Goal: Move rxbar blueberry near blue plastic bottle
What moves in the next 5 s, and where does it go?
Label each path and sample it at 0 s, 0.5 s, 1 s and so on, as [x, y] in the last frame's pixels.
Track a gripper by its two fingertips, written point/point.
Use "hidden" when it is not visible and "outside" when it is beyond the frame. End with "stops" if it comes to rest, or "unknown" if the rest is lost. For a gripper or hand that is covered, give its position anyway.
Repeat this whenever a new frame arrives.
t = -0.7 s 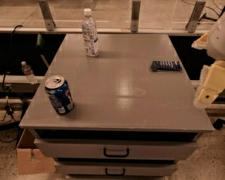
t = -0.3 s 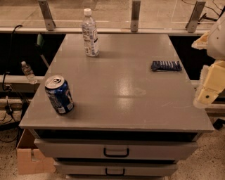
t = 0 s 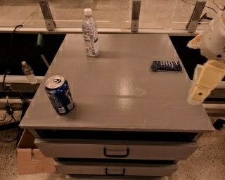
dark blue rxbar snack bar: [167, 66] [167, 66] [167, 66] [167, 66] [167, 66] [167, 67] [166, 66] [165, 61] [162, 51] [159, 51] [150, 51]
robot gripper: [192, 102]/[188, 45] [174, 91]/[175, 46] [164, 84]/[167, 49] [159, 81]/[163, 54] [157, 79]/[161, 61] [160, 73]/[161, 64] [160, 69]/[161, 63] [158, 64]/[159, 57] [156, 54]/[157, 46] [153, 54]/[154, 46] [145, 54]/[146, 46]

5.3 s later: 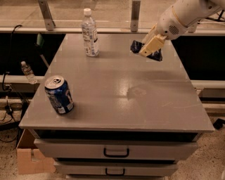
dark blue rxbar snack bar: [146, 51] [137, 52] [127, 50] [120, 51] [115, 52] [111, 54] [110, 54] [108, 54] [108, 53] [107, 55] [107, 56]
robot gripper: [141, 54]/[142, 46] [132, 55]/[133, 47] [122, 53]/[123, 46] [114, 53]/[116, 46] [109, 54]/[111, 47] [105, 55]/[107, 49] [103, 56]/[105, 50] [102, 55]/[104, 49] [101, 54]/[103, 48] [98, 56]/[103, 45] [102, 56]/[109, 40]

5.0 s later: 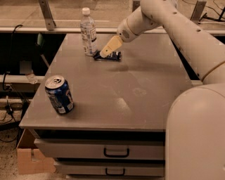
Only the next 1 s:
robot gripper: [102, 56]/[109, 40] [123, 52]/[134, 33] [154, 54]/[169, 24]

